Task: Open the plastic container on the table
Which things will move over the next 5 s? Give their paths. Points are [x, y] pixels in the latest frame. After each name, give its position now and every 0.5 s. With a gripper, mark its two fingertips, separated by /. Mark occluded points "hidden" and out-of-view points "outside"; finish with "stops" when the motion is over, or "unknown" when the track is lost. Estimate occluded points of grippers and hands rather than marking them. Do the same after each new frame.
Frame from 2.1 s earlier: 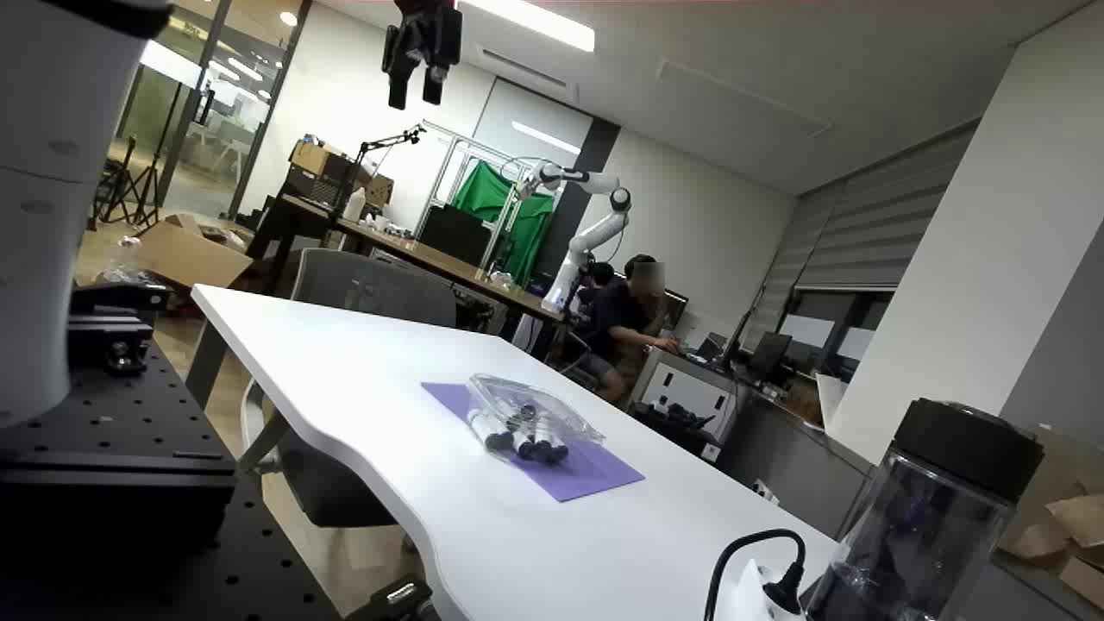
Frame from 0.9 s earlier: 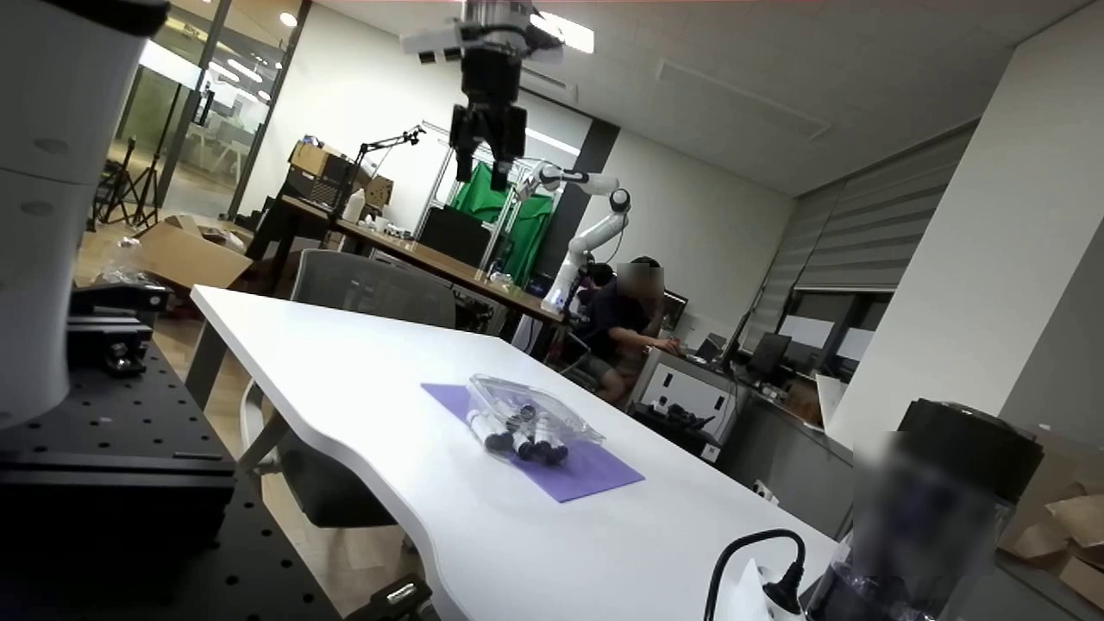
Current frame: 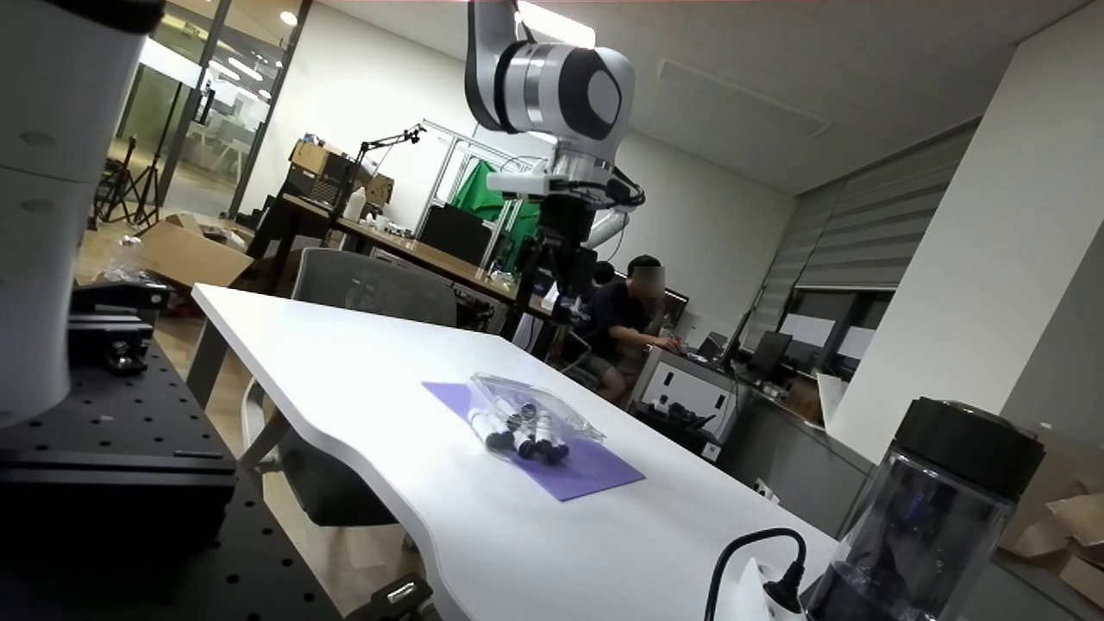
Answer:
gripper: [558, 323]/[524, 307] [558, 322]/[524, 306] [606, 394]/[566, 376] [615, 448]/[586, 418] [613, 452]/[592, 415] [611, 446]/[596, 407] [602, 439]/[593, 399] [602, 430]/[592, 390] [594, 405]/[584, 366] [595, 349]/[585, 312] [564, 314]/[556, 278]

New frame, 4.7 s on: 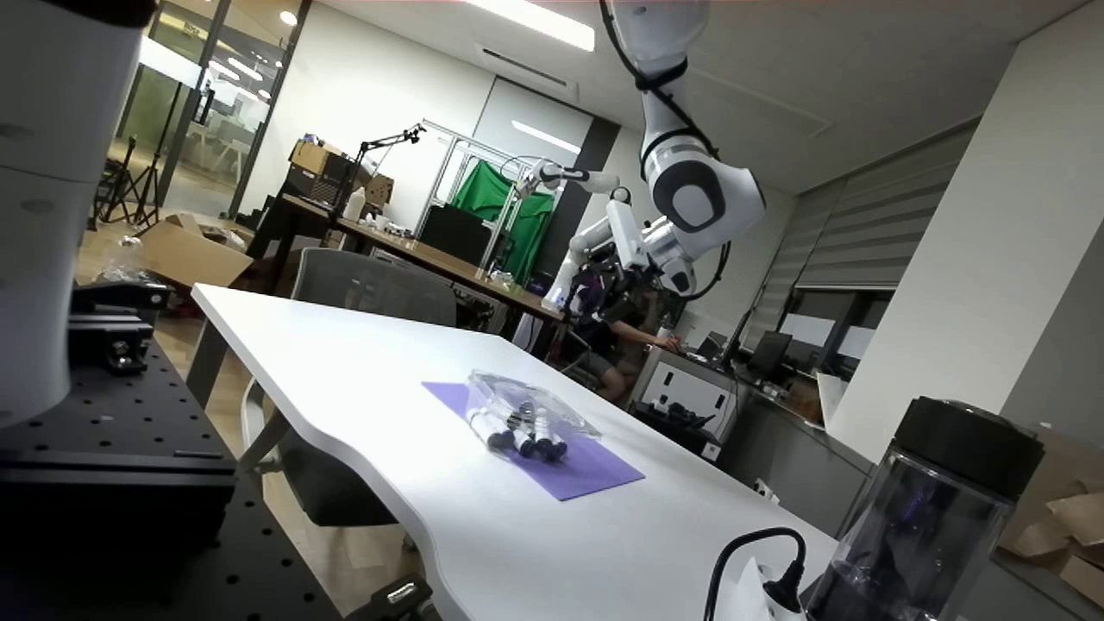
gripper: [583, 322]/[576, 285] [575, 336]/[559, 302] [652, 401]/[618, 371] [653, 438]/[621, 403] [608, 429]/[590, 391] [598, 431]/[583, 390] [584, 432]/[570, 388] [582, 435]/[567, 391] [580, 437]/[564, 392] [581, 433]/[565, 388] [585, 418]/[568, 375]

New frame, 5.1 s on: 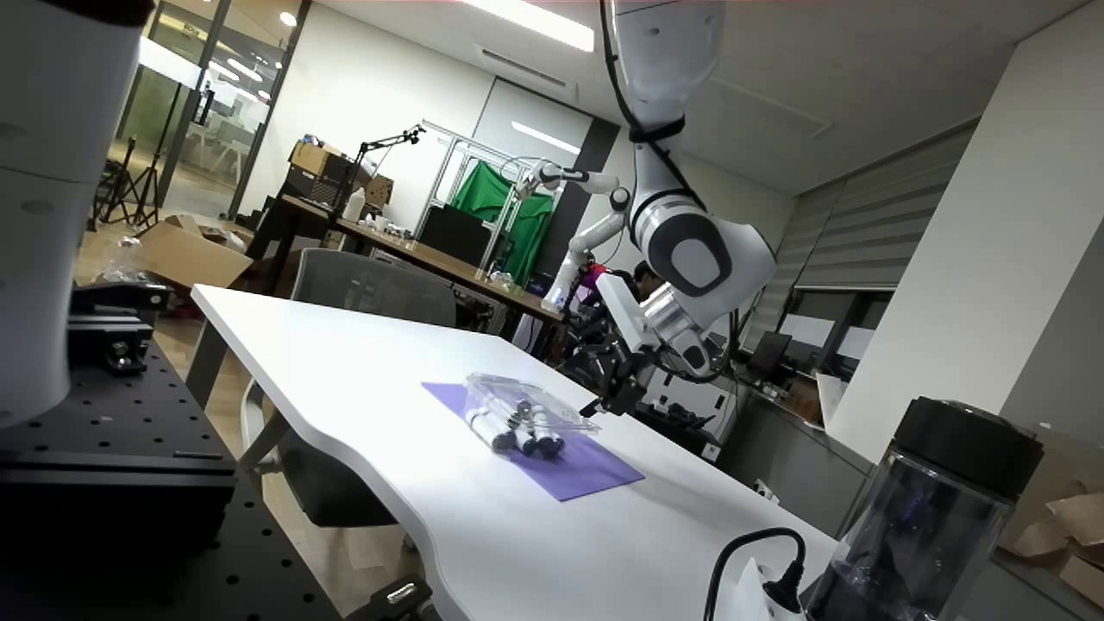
clear plastic hinged container: [526, 416] [526, 416] [526, 416] [526, 416] [526, 416] [526, 414] [526, 412] [526, 398] [520, 384] [507, 404] [507, 407]
gripper: [585, 414]/[568, 372] [606, 427]/[582, 387] [611, 445]/[584, 405] [607, 439]/[580, 400] [603, 432]/[580, 393] [604, 427]/[584, 386] [596, 410]/[581, 369] [582, 370]/[575, 330] [557, 318]/[561, 280] [496, 302]/[502, 266] [552, 322]/[540, 287]

